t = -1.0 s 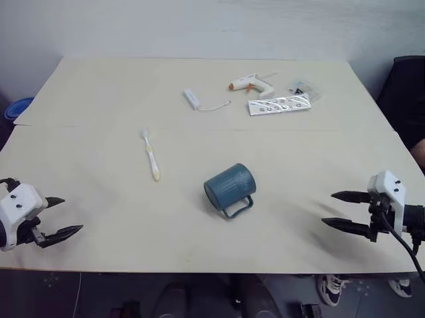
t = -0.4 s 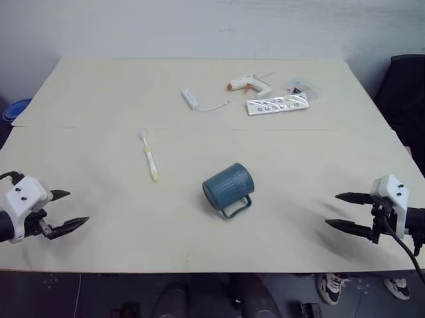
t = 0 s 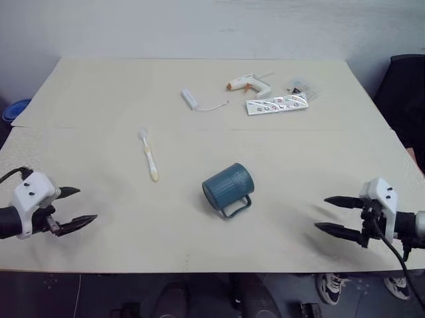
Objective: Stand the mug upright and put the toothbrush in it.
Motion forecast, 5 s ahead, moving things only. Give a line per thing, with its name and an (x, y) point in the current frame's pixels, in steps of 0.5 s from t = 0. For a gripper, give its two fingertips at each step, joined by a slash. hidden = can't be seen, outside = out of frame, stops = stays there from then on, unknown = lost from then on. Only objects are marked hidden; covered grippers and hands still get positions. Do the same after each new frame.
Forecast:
blue mug: (229, 189) (229, 189) (218, 180) (216, 182) (214, 183) (215, 188) (221, 171) (215, 154) (218, 154) (228, 155) (228, 155)
white and yellow toothbrush: (151, 156) (151, 156) (147, 157) (142, 158) (142, 158) (143, 158) (143, 158) (141, 158) (144, 158) (155, 156) (151, 156)
left gripper: (81, 190)/(98, 215) (139, 178)/(145, 214) (159, 174)/(159, 211) (158, 172)/(159, 209) (157, 169)/(159, 207) (157, 165)/(160, 202) (156, 158)/(163, 192) (156, 148)/(168, 180) (135, 148)/(157, 169) (45, 181)/(75, 195) (165, 154)/(161, 159)
right gripper: (323, 199)/(314, 225) (268, 220)/(259, 225) (231, 189)/(232, 193) (227, 191)/(230, 197) (221, 194)/(224, 199) (226, 199)/(227, 203) (237, 172)/(236, 176) (233, 142)/(230, 146) (271, 149)/(258, 162) (282, 172)/(278, 193) (260, 157)/(256, 180)

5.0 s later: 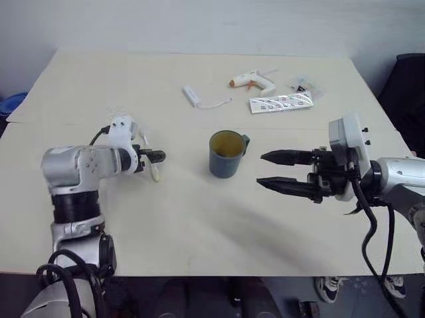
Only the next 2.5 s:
white and yellow toothbrush: (151, 156) (155, 156) (149, 156) (203, 74) (216, 98) (229, 122)
left gripper: (165, 154)/(161, 159) (163, 148)/(157, 154) (161, 152)/(155, 154) (209, 67)/(207, 73) (207, 86)/(215, 99) (206, 105)/(223, 125)
right gripper: (260, 157)/(256, 180) (258, 160)/(252, 184) (260, 160)/(253, 191) (282, 152)/(268, 183) (287, 149)/(271, 179) (291, 146)/(274, 175)

